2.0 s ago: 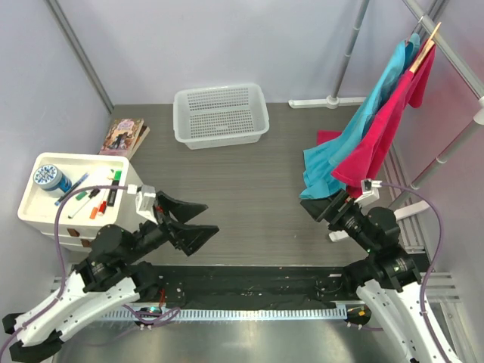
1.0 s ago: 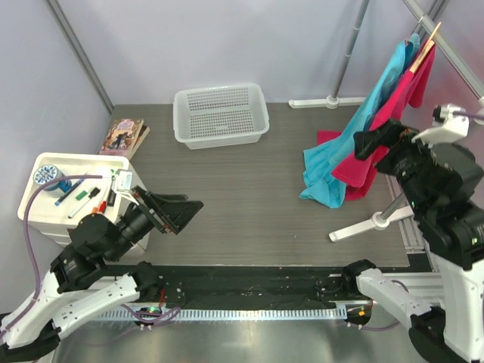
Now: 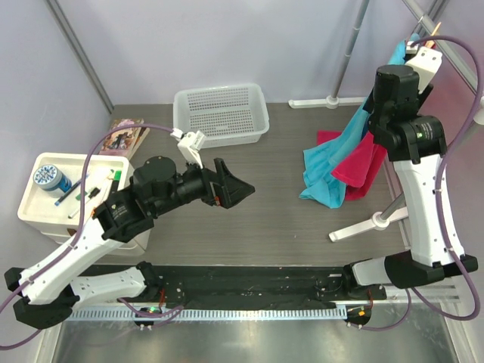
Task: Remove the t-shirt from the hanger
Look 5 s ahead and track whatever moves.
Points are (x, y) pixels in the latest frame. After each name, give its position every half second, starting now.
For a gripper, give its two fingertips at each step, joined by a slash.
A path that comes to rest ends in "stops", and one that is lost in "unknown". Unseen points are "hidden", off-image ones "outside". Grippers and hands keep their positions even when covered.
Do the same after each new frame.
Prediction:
red t-shirt: (378, 136) (378, 138) (384, 157) (386, 144) (388, 141) (383, 185) (351, 190) (330, 189) (330, 217) (317, 221) (306, 206)
beige hanger: (422, 57) (422, 58) (433, 80) (425, 59) (424, 59) (399, 125) (332, 160) (307, 152) (309, 181) (292, 182) (280, 169)
turquoise t-shirt: (358, 132) (358, 132) (356, 132) (355, 131) (355, 135) (359, 137) (357, 113) (345, 103) (362, 107) (379, 110) (381, 109)
pink hanger: (405, 50) (405, 50) (404, 51) (403, 51) (403, 52) (404, 55) (387, 69) (379, 68) (390, 69) (398, 70) (398, 70)
robot's left gripper: (232, 181)/(253, 187) (231, 173)/(253, 179) (227, 177)/(250, 181) (228, 178)/(250, 182) (228, 179)/(250, 183) (234, 183)/(257, 187) (236, 185)/(258, 191) (227, 182)/(245, 191) (224, 180)/(242, 189) (229, 180)/(246, 190) (253, 164)/(268, 168)
robot's right gripper: (383, 99)/(404, 108) (389, 101)/(395, 104) (414, 104)/(420, 107) (409, 92)/(415, 95) (409, 87)/(414, 90) (409, 152)/(412, 155) (332, 192)/(334, 192) (308, 178)/(309, 178) (336, 201)/(337, 200) (318, 199)/(319, 198) (306, 181)/(307, 181)

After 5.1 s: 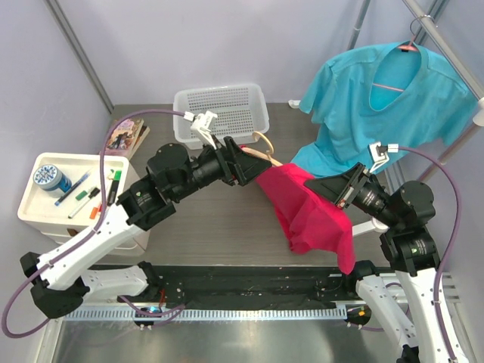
red t-shirt: (304, 203) (303, 203) (293, 200) (271, 201) (254, 202) (254, 206) (255, 209) (256, 210) (258, 210) (260, 206) (267, 197)
beige hanger: (277, 166) (276, 166) (277, 162) (260, 159) (238, 160) (241, 163) (244, 167) (245, 167) (247, 166) (248, 163) (251, 155)
robot's left gripper: (255, 158)/(269, 161) (263, 142)/(276, 143) (271, 142)/(272, 142) (224, 138)/(225, 138) (213, 142)/(214, 142) (218, 148)/(219, 148) (218, 152)/(219, 152) (223, 153)/(224, 153) (224, 150)/(225, 150) (224, 152)/(225, 152) (220, 153)/(221, 153)
robot's right gripper: (306, 180)/(306, 180) (304, 181)/(305, 181) (299, 183)/(300, 184) (270, 194)/(282, 192) (269, 181)/(286, 177) (273, 168)/(291, 164) (272, 151)/(285, 149) (268, 145)/(282, 143) (270, 145)/(281, 144) (282, 142)/(282, 142) (312, 133)/(312, 133)

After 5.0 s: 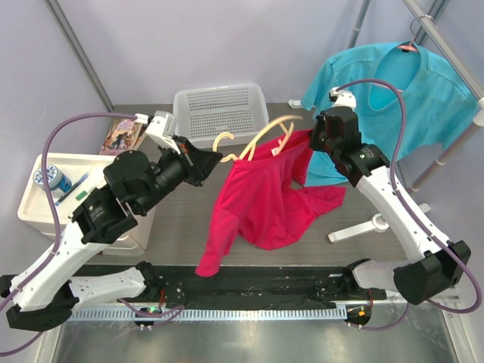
red t-shirt: (267, 197) (268, 206) (272, 209) (272, 211) (265, 210) (269, 200) (276, 201) (264, 205) (252, 213) (260, 212) (260, 213)
beige hanger: (251, 155) (255, 151) (262, 153) (268, 160) (274, 165) (292, 161) (308, 164) (318, 167) (324, 169) (317, 170) (316, 171)
robot's left gripper: (219, 152)/(220, 153) (226, 144)/(228, 144) (240, 143)/(241, 143) (248, 148)/(249, 148) (234, 154)/(249, 159) (206, 191)/(224, 196) (222, 211)/(227, 212) (181, 194)/(181, 194) (176, 194)/(177, 194) (213, 173)/(235, 173) (236, 180)/(254, 197)
robot's right gripper: (313, 135)/(313, 135) (294, 157)/(305, 157) (285, 142)/(297, 146) (262, 145)/(267, 150) (270, 150)/(273, 157) (289, 141)/(289, 147) (307, 143)/(307, 149) (327, 148)/(327, 153) (333, 148)/(334, 153) (325, 147)/(326, 152) (322, 148)/(323, 154)

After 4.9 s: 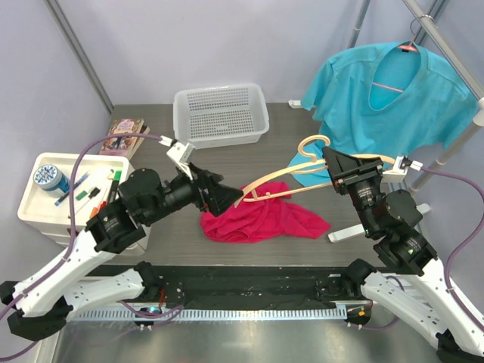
beige hanger: (315, 170) (305, 163) (278, 147) (251, 127) (247, 134) (247, 138) (256, 134) (326, 117) (380, 98) (416, 90) (432, 113)
robot's left gripper: (225, 178)/(244, 192) (250, 193)/(259, 203) (247, 196)/(250, 198) (214, 172)/(218, 174) (210, 178)/(215, 179) (211, 183)/(215, 184) (211, 183)/(220, 186) (191, 189)/(201, 192) (198, 205)/(207, 207) stops
robot's right gripper: (323, 148)/(324, 153) (323, 149)/(324, 154) (311, 147)/(314, 155) (241, 162)/(255, 165) (213, 169)/(225, 169) (210, 162)/(216, 163) (212, 167)/(212, 167) (270, 139)/(270, 139) (328, 103)/(329, 104) (362, 85)/(362, 85) (384, 98)/(384, 98)

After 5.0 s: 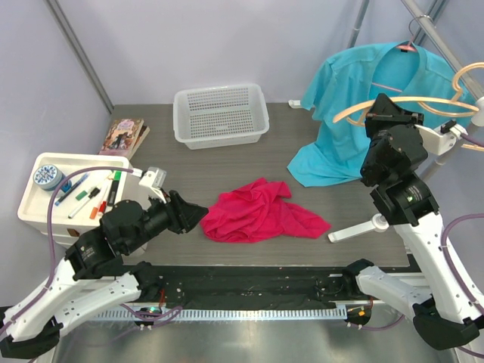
red t-shirt: (260, 213) (260, 213) (260, 213) (260, 213) (260, 213) (259, 213) (249, 210) (247, 210) (255, 162) (230, 113) (219, 119)
beige hanger: (433, 112) (431, 123) (436, 123) stops
robot's left gripper: (200, 206)/(208, 208) (200, 207)/(209, 209) (199, 210)/(210, 212) (201, 207)/(212, 210) (190, 209)/(201, 212) (188, 210)/(199, 213) (189, 210)/(200, 213) (192, 210)/(205, 213) (188, 207)/(201, 210) (190, 208)/(203, 210) (196, 209)/(208, 210)
robot's right gripper: (383, 98)/(383, 98) (379, 104)/(380, 116) (366, 134)/(381, 155) (286, 173)/(309, 175) (250, 204)/(277, 204) (265, 213)/(288, 222) (241, 204)/(263, 210) (263, 212)/(263, 212) (250, 161)/(250, 161) (228, 78)/(228, 78) (215, 123)/(234, 123)

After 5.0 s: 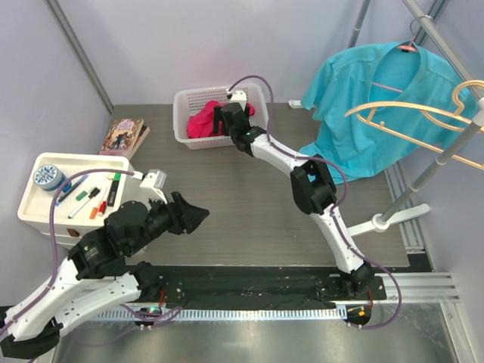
turquoise t-shirt: (383, 109) (383, 109) (383, 109) (383, 109) (383, 109) (383, 109) (385, 108) (387, 106) (379, 106) (351, 118) (318, 163)
pink hanger: (398, 70) (398, 70) (398, 70) (398, 70) (398, 70) (398, 70) (400, 68) (402, 63) (390, 59) (347, 72) (296, 128)
robot's left gripper: (196, 209)/(209, 210) (208, 213)/(219, 214) (212, 215)/(222, 216) (214, 217)/(223, 217) (222, 217)/(232, 216) (228, 219)/(238, 218) (231, 217)/(241, 217) (230, 216)/(239, 216) (228, 217)/(237, 216) (225, 218)/(234, 218) (225, 211)/(234, 211)
robot's right gripper: (215, 123)/(235, 123) (240, 129)/(263, 129) (260, 161)/(285, 160) (311, 57)/(335, 77) (328, 40)/(345, 64) (363, 32)/(377, 58) (381, 31)/(392, 47) (386, 42)/(386, 42) (381, 40)/(381, 41) (323, 73)/(324, 73) (279, 149)/(280, 149)

